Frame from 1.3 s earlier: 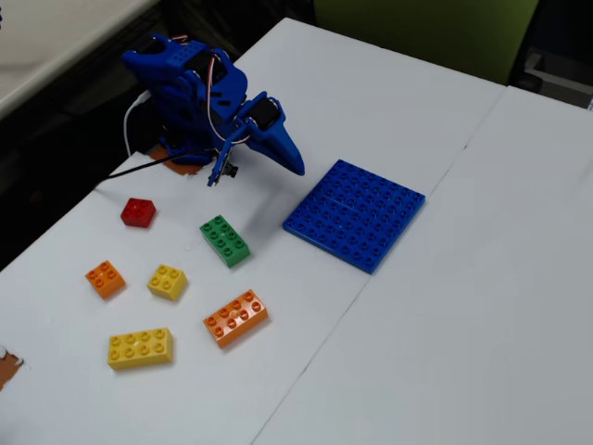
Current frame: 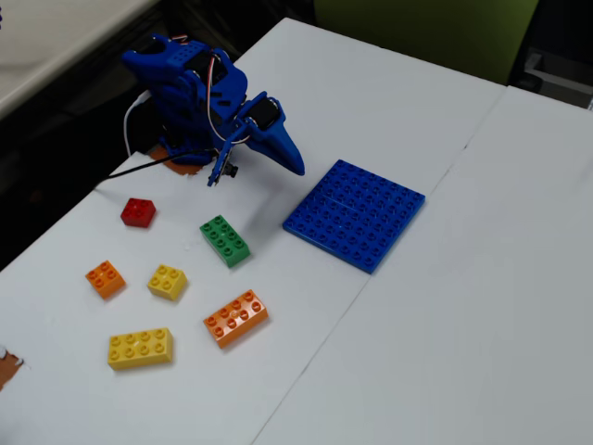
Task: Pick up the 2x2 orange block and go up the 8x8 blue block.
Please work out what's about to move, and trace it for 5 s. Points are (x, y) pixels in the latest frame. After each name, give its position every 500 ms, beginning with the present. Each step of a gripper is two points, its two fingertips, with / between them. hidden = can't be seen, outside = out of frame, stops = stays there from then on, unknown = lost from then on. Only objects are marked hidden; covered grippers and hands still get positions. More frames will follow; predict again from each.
blue robot gripper: (301, 175)/(304, 172) (286, 166)/(290, 162) (271, 157)/(275, 152) (248, 158)/(254, 151) (189, 195)/(205, 181) (130, 233)/(155, 211) (93, 260)/(125, 236) (88, 275)/(121, 253) (84, 285)/(118, 263) (84, 289)/(118, 269) (85, 293)/(118, 272)

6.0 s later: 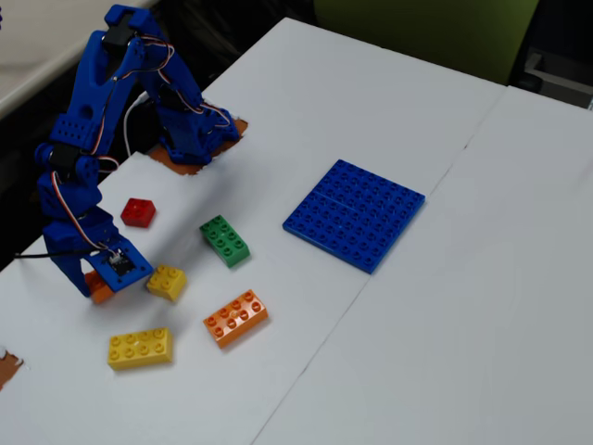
small orange 2x2 brick: (102, 285) (120, 261) (135, 213) (199, 173) (267, 157) (325, 155) (347, 167) (348, 170) (350, 172) stops
blue robot gripper: (88, 297)/(115, 277) (107, 273)/(133, 254) (120, 226)/(151, 208) (184, 188)/(216, 167) (256, 172)/(281, 148) (314, 172)/(335, 146) (338, 183)/(356, 158) (340, 185)/(358, 160) (341, 187)/(360, 163) stops

